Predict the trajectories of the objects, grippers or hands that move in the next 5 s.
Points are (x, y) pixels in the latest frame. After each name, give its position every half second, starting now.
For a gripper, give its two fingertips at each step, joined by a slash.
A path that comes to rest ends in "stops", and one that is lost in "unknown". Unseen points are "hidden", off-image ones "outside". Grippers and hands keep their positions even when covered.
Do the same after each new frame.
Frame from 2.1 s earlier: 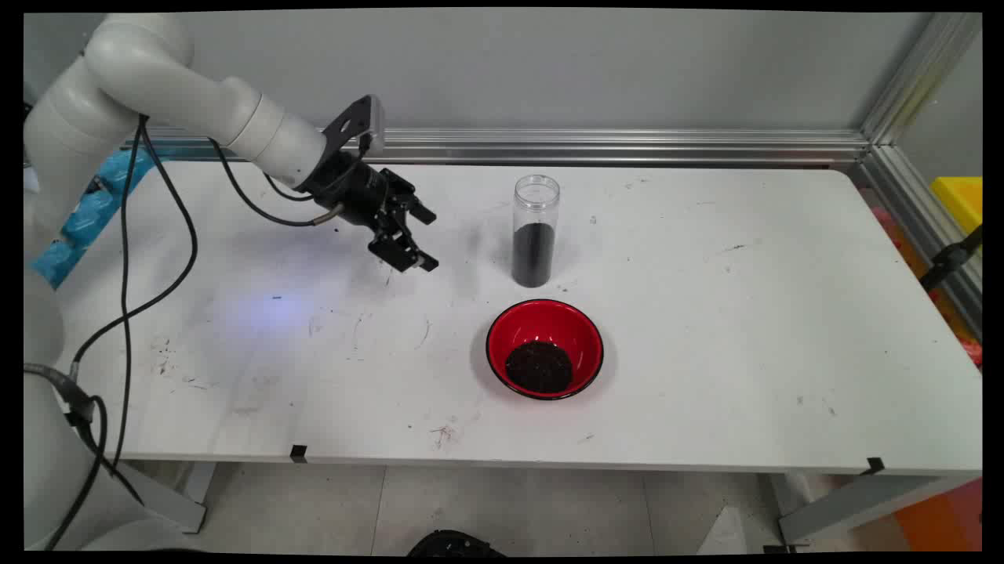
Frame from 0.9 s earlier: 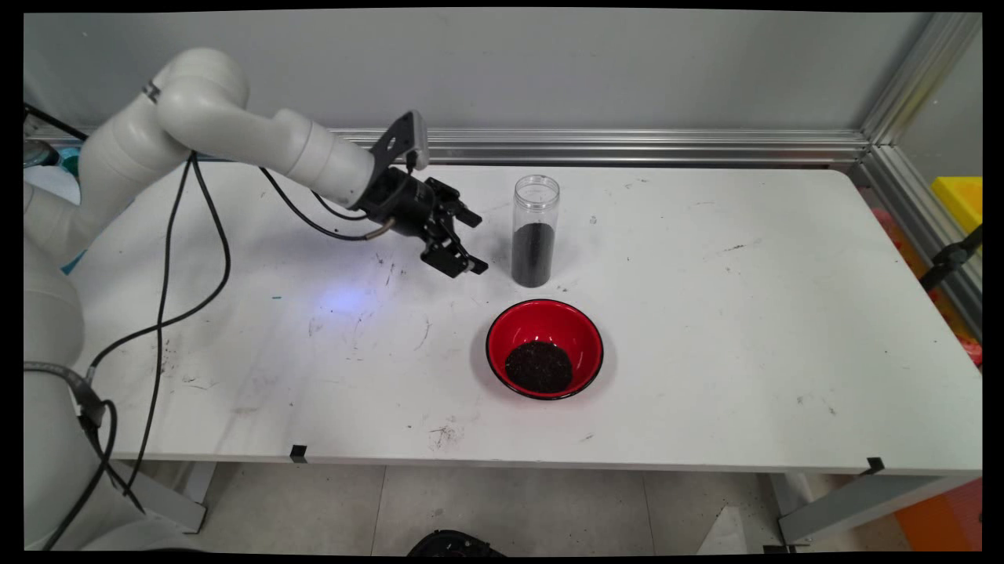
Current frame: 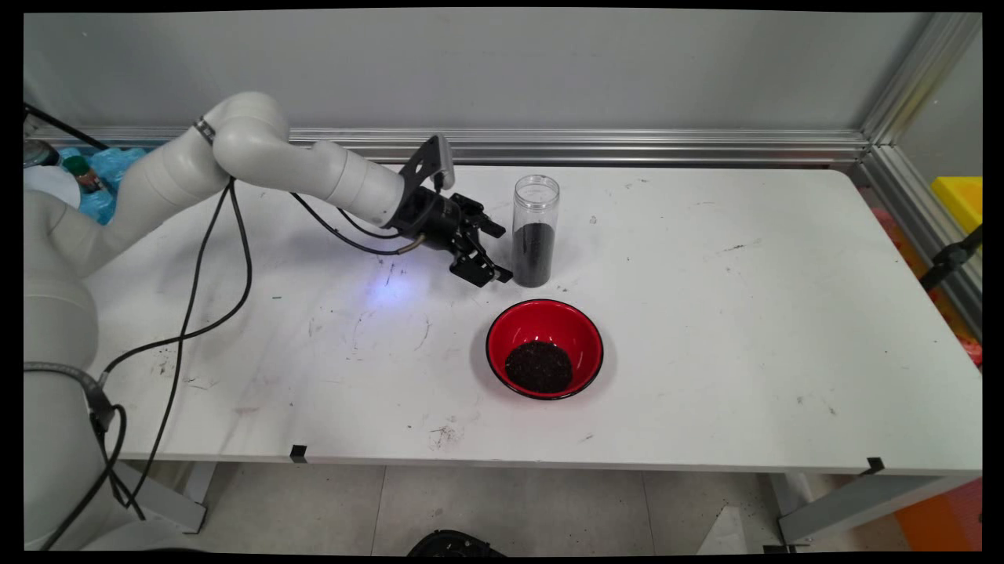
clear jar of dark beans: (533, 232) (533, 232) (533, 232) (534, 232) (535, 230) (537, 212) (539, 184) (537, 165) (533, 177) (530, 195) (533, 214)
black two-finger gripper: (510, 277)/(504, 233) (520, 280)/(514, 236) (528, 282)/(521, 239) (533, 281)/(527, 241) (537, 274)/(530, 241) (538, 259)/(532, 225) (538, 236)/(532, 198) (533, 216)/(530, 174) (524, 222)/(528, 168) (520, 230)/(533, 170) (519, 234)/(548, 184)

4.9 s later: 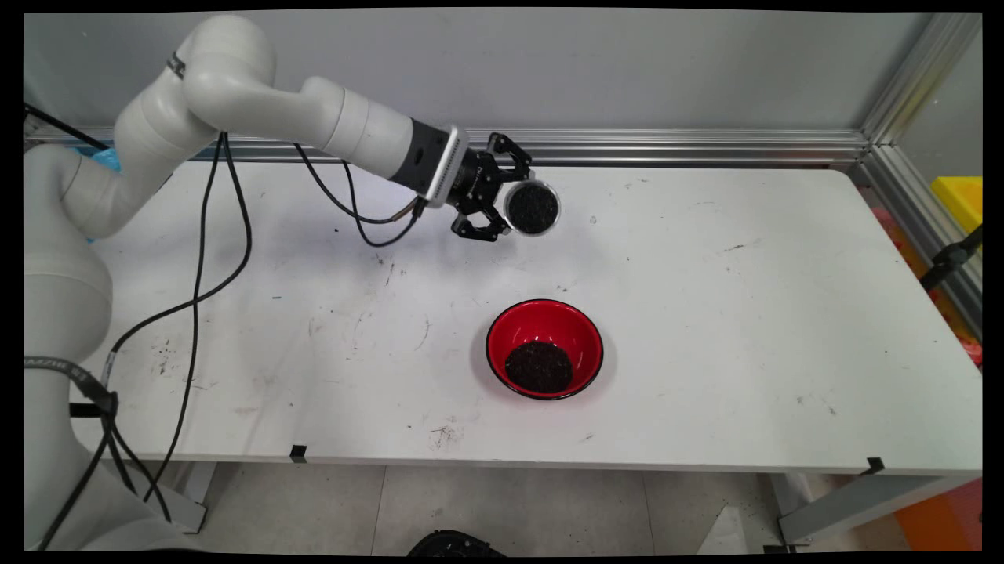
clear jar of dark beans: (530, 208) (539, 230) (544, 237) (553, 231) (563, 224) (568, 225) (572, 227) (576, 232) (580, 239) (584, 248) (587, 253)
black two-finger gripper: (518, 233)/(543, 179) (524, 236)/(560, 199) (533, 233)/(571, 201) (544, 218)/(581, 193) (555, 204)/(593, 182) (563, 202)/(598, 184) (570, 201)/(602, 187) (577, 203)/(607, 191) (585, 206)/(612, 196) (593, 211)/(619, 203) (600, 214)/(624, 208)

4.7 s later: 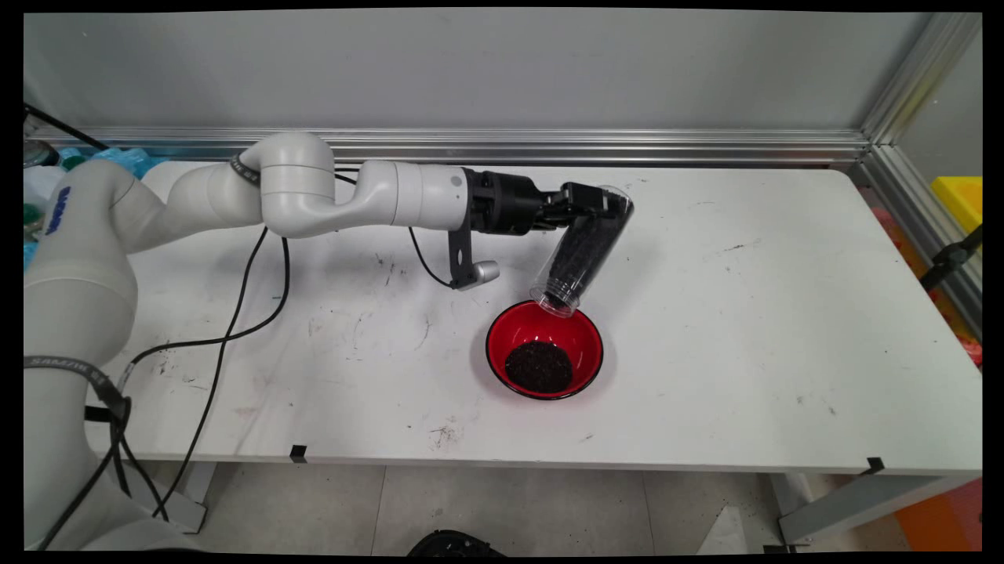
black two-finger gripper: (596, 213)/(621, 205) (601, 215)/(625, 210) (606, 216)/(629, 214) (612, 212)/(632, 210) (613, 209)/(634, 207) (612, 207)/(632, 206) (610, 205)/(630, 205) (604, 203)/(626, 203) (596, 203)/(620, 199) (586, 209)/(613, 201) (573, 222)/(604, 208)

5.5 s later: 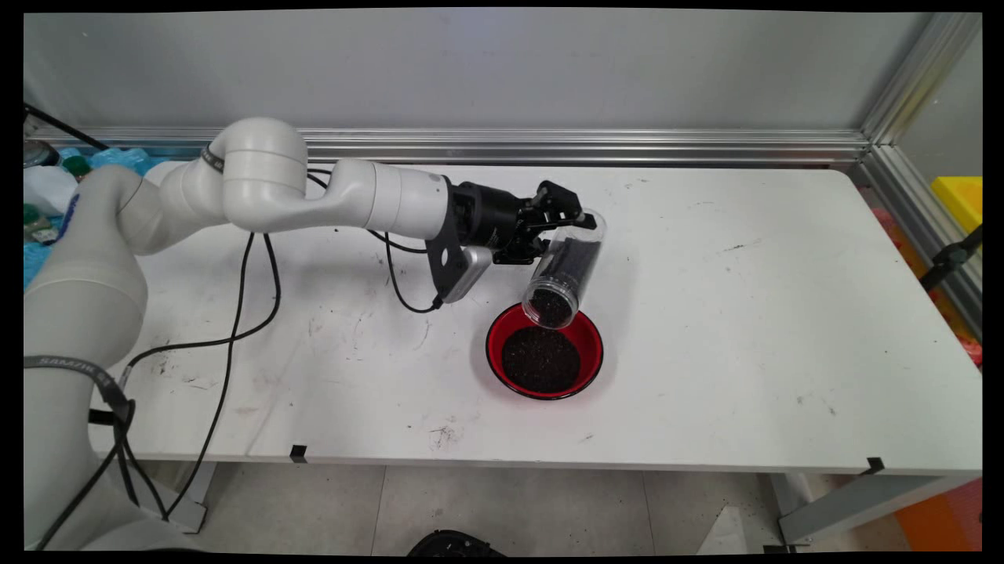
clear jar of dark beans: (565, 269) (563, 251) (561, 233) (564, 202) (569, 161) (554, 164) (540, 173) (535, 189) (534, 207) (531, 220) (528, 231)
black two-finger gripper: (562, 246)/(596, 222) (553, 245)/(585, 211) (545, 245)/(574, 199) (547, 231)/(566, 179) (555, 208)/(560, 154) (545, 215)/(545, 169) (533, 226)/(531, 187) (531, 240)/(527, 204) (533, 255)/(527, 220) (531, 265)/(525, 231) (528, 275)/(522, 241)

